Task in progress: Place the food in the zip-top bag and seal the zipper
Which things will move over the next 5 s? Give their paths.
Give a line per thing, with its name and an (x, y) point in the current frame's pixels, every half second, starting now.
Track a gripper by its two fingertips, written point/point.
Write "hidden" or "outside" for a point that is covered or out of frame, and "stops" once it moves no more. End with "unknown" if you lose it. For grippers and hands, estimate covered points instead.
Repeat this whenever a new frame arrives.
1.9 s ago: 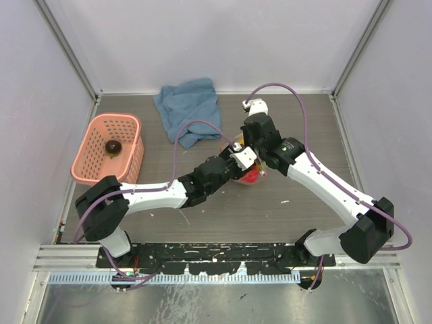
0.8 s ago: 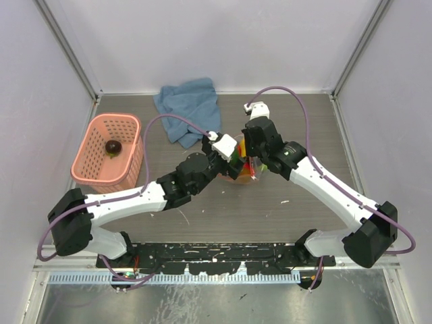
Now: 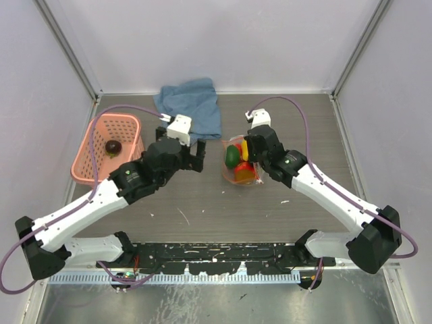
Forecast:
dark purple round fruit: (113, 147) hidden (113, 147) (113, 147) (113, 147) (113, 147) (115, 147) (115, 148) hidden (125, 138) (147, 141)
robot's left gripper: (179, 144)/(205, 152) (116, 146)/(146, 142) (97, 151)/(122, 142) (104, 142)/(127, 137) (106, 144)/(126, 141) (106, 148)/(126, 146) (110, 146)/(123, 145) (109, 148)/(122, 145) (100, 144)/(113, 137) (106, 139)/(117, 129) (136, 143)/(144, 135)

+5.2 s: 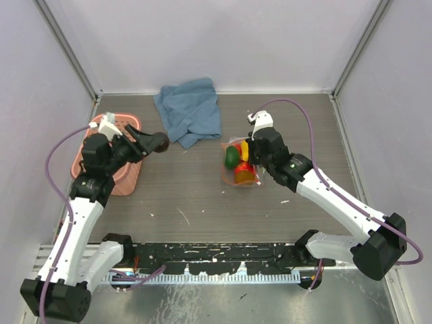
clear zip-top bag with orange zipper: (242, 162) (242, 162) (242, 162) (243, 162) (245, 162) (245, 162) (243, 162) (242, 162) (241, 162) (239, 162) (232, 162)
dark purple round fruit: (159, 142) (206, 158) (231, 168) hidden hidden (238, 163) (237, 162) (237, 161) (237, 161) (233, 163) (223, 165)
dark green avocado: (232, 157) (231, 158) (231, 157) hidden hidden hidden (231, 154) (231, 154) (231, 154) (228, 155) (220, 158)
red apple: (244, 171) (243, 171) (244, 171) (245, 171) (244, 171) (242, 171) (241, 170) (240, 170) (240, 170) (236, 172) (226, 176)
brown kiwi: (244, 178) (243, 178) (244, 177) (244, 176) (241, 176) (239, 175) (237, 175) (237, 176) (237, 176) (237, 178) (233, 181)
yellow fruit: (245, 151) (244, 151) (244, 151) (244, 150) (244, 150) hidden hidden hidden hidden hidden (235, 156)
light green fruit: (258, 167) (258, 167) (258, 167) (259, 167) (261, 168) (262, 169) (262, 169) (262, 169) (262, 170) (258, 172) (248, 176)
red-orange mango: (238, 151) (238, 151) (238, 151) (238, 150) (240, 150) (240, 149) (240, 149) (240, 149) (239, 149) (237, 152) (229, 159)
robot's left gripper: (153, 144)/(161, 138) (199, 156)/(209, 157) (229, 166)/(239, 174) (234, 156)/(245, 165) (232, 148)/(247, 158) (229, 147)/(248, 159) (222, 149)/(241, 162) (199, 165)/(220, 170) (214, 172)/(221, 173) (218, 169)/(219, 169) (215, 162)/(215, 162)
robot's right gripper: (251, 149)/(251, 149) (249, 149)/(249, 149) (248, 150)/(248, 150) (246, 151)/(246, 151) (245, 152)/(245, 152) (245, 152)/(245, 152) (245, 152)/(245, 152) (245, 152)/(245, 152) (244, 152)/(245, 152) (242, 153)/(247, 151) (235, 168)/(250, 159)

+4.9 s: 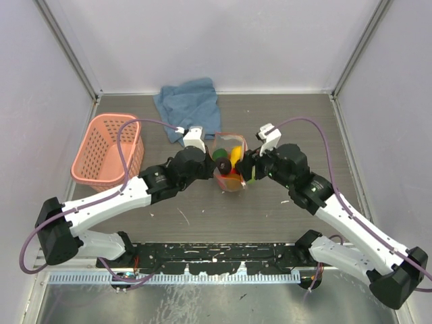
clear zip-top bag with orange zipper: (233, 162) (228, 162) (225, 161) (214, 169) (209, 175) (209, 174) (210, 173) (214, 171) (226, 169) (227, 172) (227, 175)
dark purple round fruit: (223, 165) (223, 160) (223, 157) (213, 159) (211, 163) (209, 162) (210, 163) (213, 161) (220, 159) (221, 164) (221, 167)
dark green avocado: (220, 158) (216, 157) (214, 157) (198, 172) (194, 176) (192, 174) (194, 173) (199, 172) (215, 171) (215, 175) (215, 179)
red apple: (227, 176) (219, 177) (215, 177) (213, 183) (208, 188) (207, 187) (208, 185) (213, 184) (223, 182) (224, 185) (224, 189)
brown kiwi: (233, 182) (231, 179) (230, 176) (229, 176) (225, 181) (224, 178) (226, 176) (230, 173) (234, 169) (235, 173) (234, 176)
yellow fruit: (236, 156) (232, 156) (229, 156) (212, 172) (209, 177) (208, 176) (209, 175) (213, 173) (224, 171) (225, 173) (225, 177)
light green fruit: (249, 176) (236, 181) (230, 184) (228, 189) (222, 194) (221, 194) (223, 194) (229, 192) (244, 185) (246, 189) (246, 192)
red-orange mango: (229, 159) hidden hidden (197, 186) (192, 190) (191, 190) (195, 191) (201, 191) (221, 188) (224, 192) (225, 195)
robot's left gripper: (215, 163)/(215, 163) (212, 153)/(212, 153) (210, 152)/(211, 152) (203, 152)/(203, 152) (202, 157)/(203, 157) (189, 151)/(197, 150) (156, 140)/(173, 136) (174, 142)/(186, 141) (182, 141)/(191, 145) (185, 148)/(192, 156) (186, 146)/(192, 155)
robot's right gripper: (236, 165)/(250, 157) (234, 180)/(247, 168) (239, 179)/(242, 176) (241, 165)/(241, 165) (232, 173)/(238, 168) (233, 170)/(233, 170) (233, 167)/(233, 167) (235, 161)/(235, 161) (234, 156)/(234, 156) (234, 161)/(234, 161) (233, 164)/(233, 164)

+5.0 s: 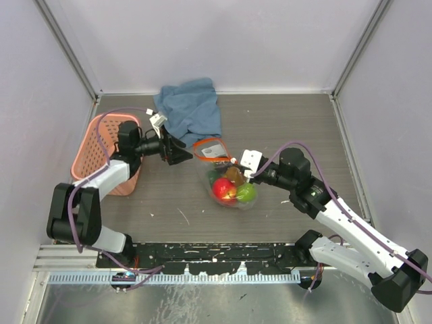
clear zip-top bag with orange zipper: (227, 175) (227, 175) (228, 176) (227, 176) (225, 178) (223, 180) (222, 181) (223, 183) stops
dark green avocado: (215, 179) (215, 179) (215, 180) (214, 181) (212, 184) (210, 187) (208, 187) (208, 189) stops
yellow fruit: (225, 177) (225, 177) (225, 178) (224, 179) (221, 181) (220, 184) (220, 184) hidden hidden hidden (220, 185)
red-orange mango: (225, 195) (225, 195) (225, 196) (223, 197) (219, 200) (217, 202) stops
robot's left gripper: (186, 146)/(192, 155) (193, 146)/(200, 164) (211, 151)/(215, 168) (224, 164)/(224, 169) (225, 173)/(225, 173) (227, 175)/(227, 175) (219, 166)/(223, 179) (224, 159)/(228, 185) (233, 165)/(233, 181) (234, 171)/(234, 176) (234, 172)/(234, 173)
robot's right gripper: (233, 163)/(233, 163) (233, 164)/(233, 164) (233, 164)/(233, 164) (232, 164)/(232, 164) (229, 170)/(233, 161) (230, 172)/(231, 168) (230, 170)/(230, 170) (230, 172)/(230, 172) (230, 173)/(230, 173) (230, 174)/(230, 174) (233, 173)/(233, 173)

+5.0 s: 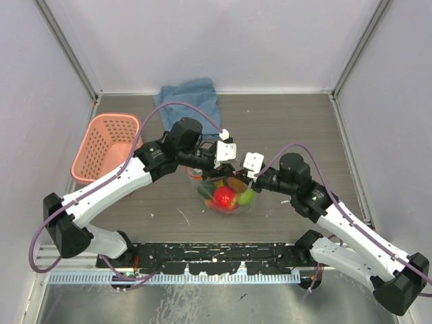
clear zip-top bag with orange zipper: (222, 186) (222, 189) (224, 187) (230, 181) (234, 177) (238, 171) (242, 167) (247, 172) (244, 171) (242, 169) (246, 168)
dark purple round fruit: hidden (213, 181) (216, 179) (223, 174) (225, 171) (227, 166) (230, 162) (234, 170) (231, 169) (230, 167) (234, 165)
dark green avocado: (207, 191) (209, 196) (214, 195) (223, 191) (228, 187) (229, 181) (231, 178) (239, 186) (235, 185) (233, 183) (238, 182)
red apple: (225, 197) (230, 197) (235, 194) (243, 187) (248, 181) (250, 175) (252, 171) (258, 174) (253, 170) (252, 167) (259, 168)
brown kiwi: (237, 183) (239, 180) (242, 175) (248, 168) (252, 163) (256, 158) (258, 154) (262, 156) (259, 154) (258, 151) (261, 153)
yellow fruit: (220, 185) (221, 188) (225, 186) (233, 181) (237, 177) (240, 172) (241, 168) (247, 175) (245, 179) (244, 180) (248, 178)
light green fruit: (246, 196) (248, 192) (251, 188) (257, 181) (261, 175) (264, 170) (267, 166) (273, 169) (268, 169) (266, 171) (269, 173)
red-orange mango: (217, 205) (223, 209) (228, 207) (236, 201) (242, 196) (243, 190) (244, 186) (255, 192) stops
robot's left gripper: (234, 172)/(234, 174) (223, 167)/(224, 168) (216, 168)/(217, 169) (211, 167)/(212, 168) (204, 167)/(205, 168) (198, 164)/(199, 165) (197, 159)/(198, 159) (202, 174)/(203, 175) (202, 182)/(202, 182) (190, 175)/(193, 175) (176, 168)/(193, 168)
robot's right gripper: (233, 173)/(233, 173) (236, 170)/(236, 170) (240, 166)/(240, 166) (250, 157)/(250, 157) (257, 152)/(257, 152) (261, 145)/(261, 145) (265, 140)/(265, 140) (266, 142)/(267, 142) (257, 148)/(257, 148) (251, 140)/(264, 137) (266, 138)/(293, 135)

